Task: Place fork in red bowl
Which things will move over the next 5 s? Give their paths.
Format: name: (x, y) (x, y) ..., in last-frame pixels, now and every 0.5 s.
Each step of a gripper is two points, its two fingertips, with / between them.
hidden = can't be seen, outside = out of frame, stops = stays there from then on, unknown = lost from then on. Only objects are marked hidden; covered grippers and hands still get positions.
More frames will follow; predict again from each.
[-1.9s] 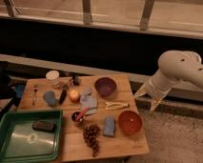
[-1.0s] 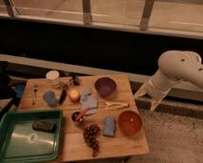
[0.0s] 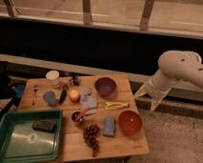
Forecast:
robot's right gripper: (137, 96)/(155, 110) (131, 94)/(150, 105) (114, 89)/(133, 98) (90, 84)/(109, 91) (91, 85)/(110, 91) (78, 82)/(97, 87) (58, 82)/(77, 83) (44, 82)/(63, 81) (43, 81)/(63, 81) (46, 81)/(65, 82) (34, 79)/(53, 78)

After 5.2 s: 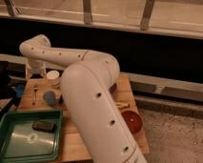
robot's right gripper: (29, 78)/(48, 77) (27, 80)/(46, 79) (26, 82)/(45, 81) (27, 81)/(45, 82) (28, 80)/(45, 81) (27, 80)/(45, 81) (25, 81)/(43, 82) (21, 88)/(39, 88) (19, 91)/(37, 92) (19, 94)/(37, 94) (23, 95)/(41, 96)

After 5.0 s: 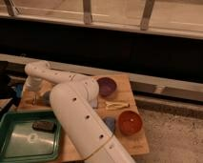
metal fork: (35, 95) (35, 95) (35, 95) (34, 95) (33, 95) (31, 96) (31, 94) (32, 89) (43, 88) (57, 89) (69, 90)
robot's right gripper: (23, 95)/(41, 96) (23, 92)/(40, 93) (23, 91)/(39, 92) (23, 92)/(40, 93) (26, 93)/(37, 94) (29, 96)/(35, 96) (29, 93)/(34, 93) (29, 88)/(35, 88) (39, 86)/(45, 86) (54, 85)/(59, 86) (70, 88)/(75, 90)

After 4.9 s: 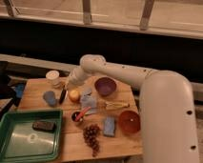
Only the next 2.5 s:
metal fork: (68, 89) (72, 94) (72, 94) (88, 98) (97, 105) (107, 111)
robot's right gripper: (67, 87)/(72, 89) (72, 90)/(77, 91) (73, 89)/(78, 91) (86, 93)/(91, 96) (105, 105)/(110, 108) (109, 107)/(113, 111)

